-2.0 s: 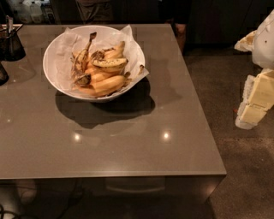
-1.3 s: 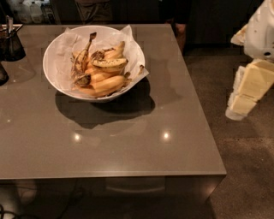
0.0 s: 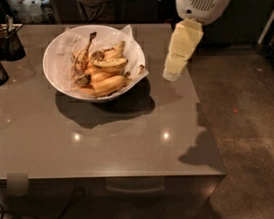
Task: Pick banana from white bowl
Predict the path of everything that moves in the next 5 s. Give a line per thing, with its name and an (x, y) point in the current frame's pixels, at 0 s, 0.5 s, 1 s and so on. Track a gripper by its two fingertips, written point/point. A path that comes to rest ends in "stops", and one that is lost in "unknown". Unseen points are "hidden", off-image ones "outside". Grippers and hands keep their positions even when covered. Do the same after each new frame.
robot gripper: (170, 78)/(182, 17) (149, 69)/(161, 12) (134, 62)/(149, 9) (126, 61)/(141, 11) (117, 61)/(133, 14) (108, 63)/(125, 17) (99, 65)/(117, 20) (98, 65)/(116, 25) (98, 66)/(114, 29) (98, 66)/(114, 33) (100, 67)/(116, 37)

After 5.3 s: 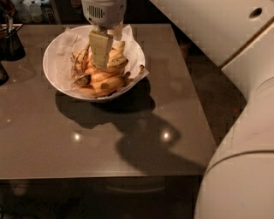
brown-spotted banana: (109, 62) (109, 62) (109, 62) (109, 62) (109, 62) (109, 62) (109, 62) (109, 61) (108, 60) (107, 59) (106, 56)
robot gripper: (101, 68)/(117, 39) (99, 72)/(115, 43) (99, 73)/(115, 45) (98, 74)/(114, 46) (98, 75)/(113, 48) (98, 76)/(113, 49) (99, 74)/(111, 52) (102, 70)/(109, 56) (103, 69)/(107, 57) (102, 69)/(107, 56) (101, 66)/(106, 53)

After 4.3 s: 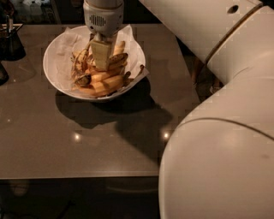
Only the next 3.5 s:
brown-spotted banana: (107, 60) (107, 57) (106, 55) (103, 52) (96, 50) (86, 52) (80, 56) (80, 58)
robot gripper: (102, 70)/(107, 56) (101, 67)/(107, 54) (101, 65)/(106, 51) (98, 63)/(104, 49) (93, 61)/(99, 47) (84, 64)/(90, 48) (78, 70)/(84, 52) (77, 71)/(84, 54)

